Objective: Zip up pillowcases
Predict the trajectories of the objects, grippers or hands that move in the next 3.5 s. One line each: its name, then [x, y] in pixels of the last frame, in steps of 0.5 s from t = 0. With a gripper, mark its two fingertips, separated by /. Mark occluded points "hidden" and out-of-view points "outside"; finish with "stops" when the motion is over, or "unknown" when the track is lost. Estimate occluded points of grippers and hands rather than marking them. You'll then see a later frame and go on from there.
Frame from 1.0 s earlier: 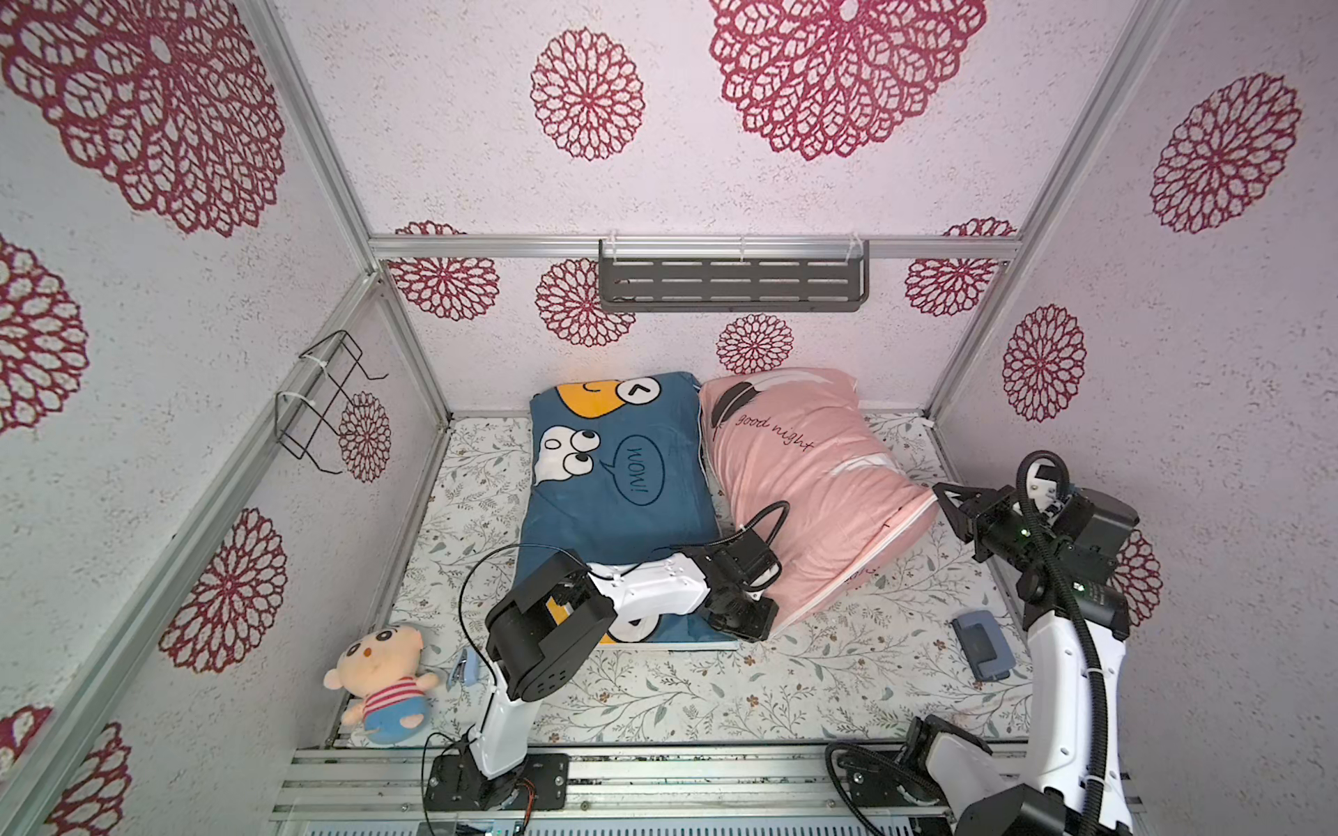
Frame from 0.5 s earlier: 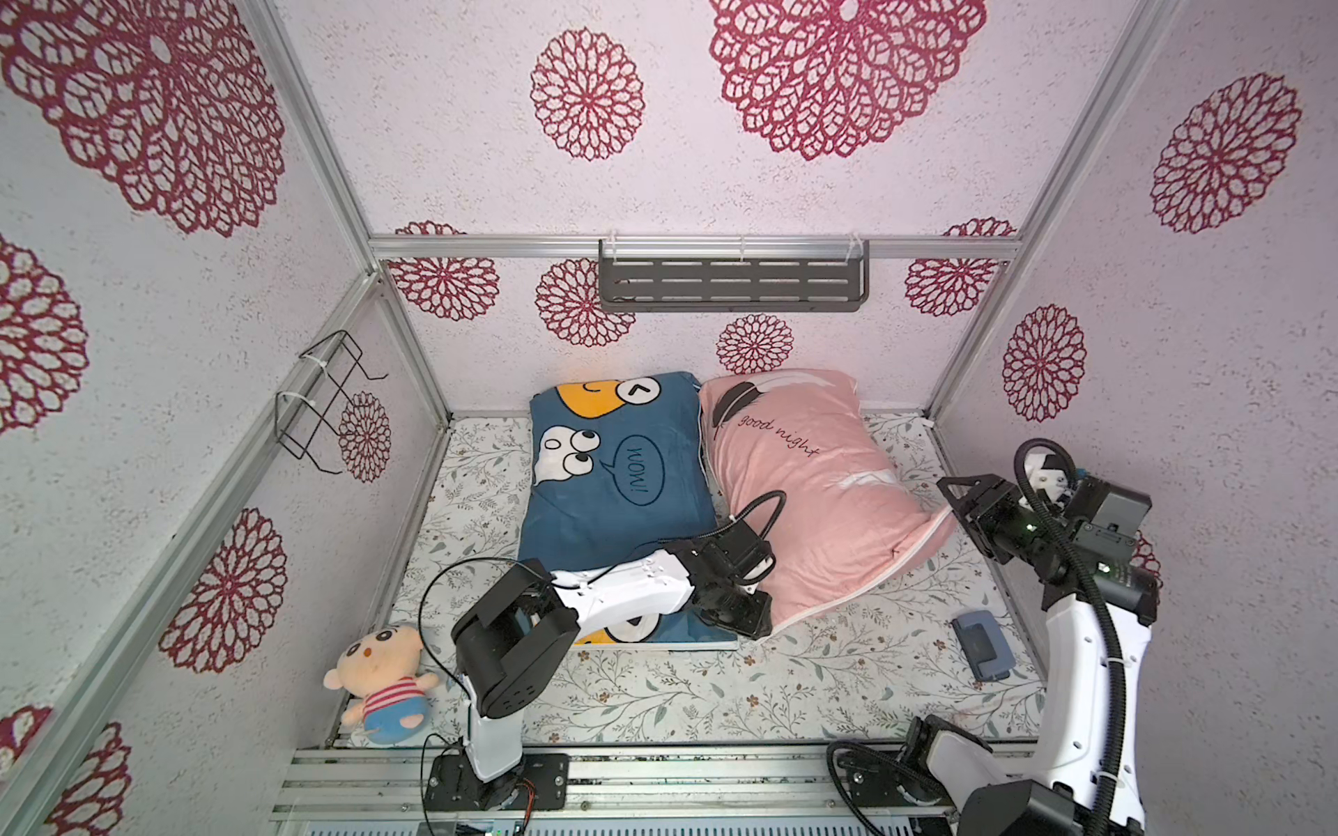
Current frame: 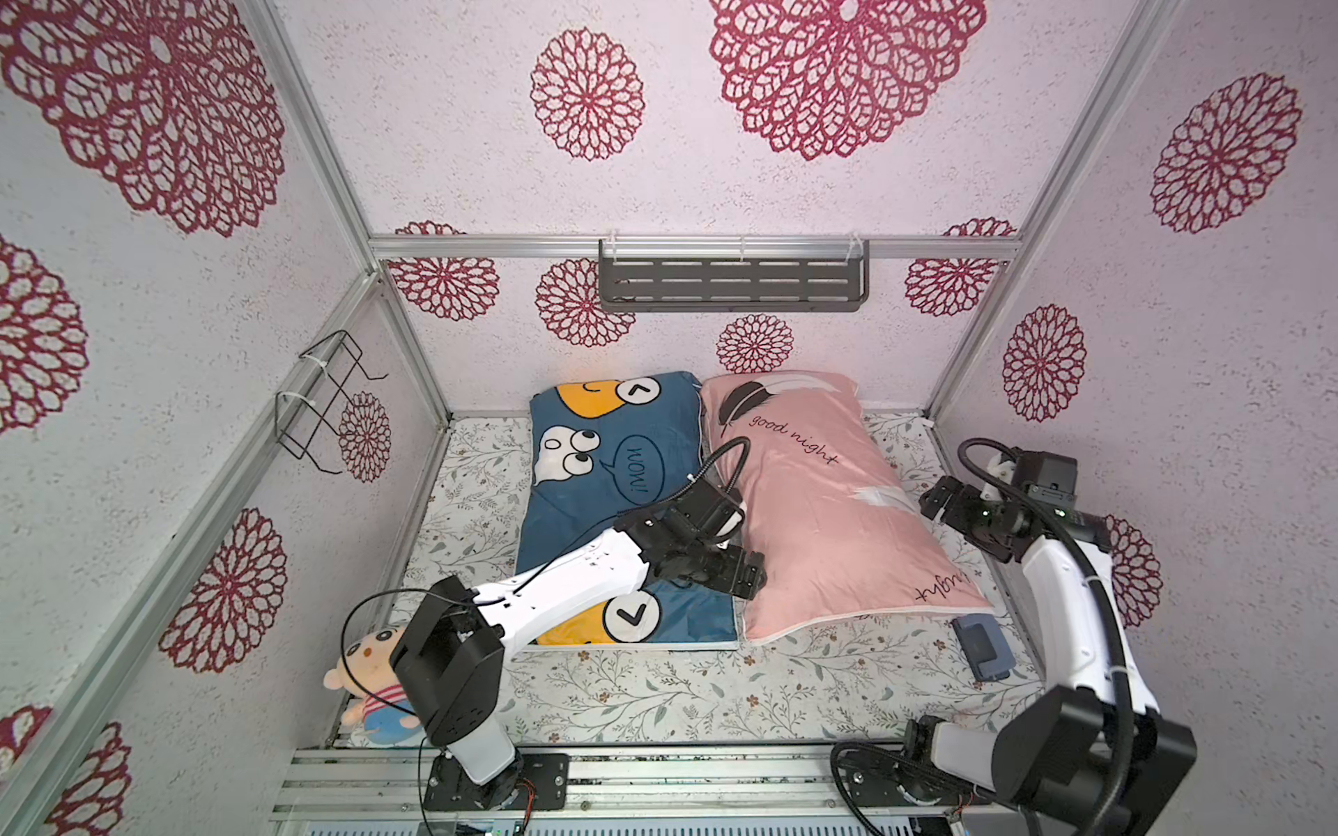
pink "good night" pillow: [820, 510] [810, 509] [799, 505] [789, 502] stops
robot's left gripper: [716, 569]/[765, 582] [574, 533]/[627, 525] [487, 518]/[540, 497] [430, 532]/[481, 504] [425, 536]/[476, 513] [432, 535]/[483, 512] [443, 526]/[494, 506] [447, 524]/[497, 505]
robot's right gripper: [922, 499]/[972, 529] [887, 487]/[931, 510] [830, 489]/[870, 506] [858, 492]/[912, 503] [876, 517]/[932, 531] stops

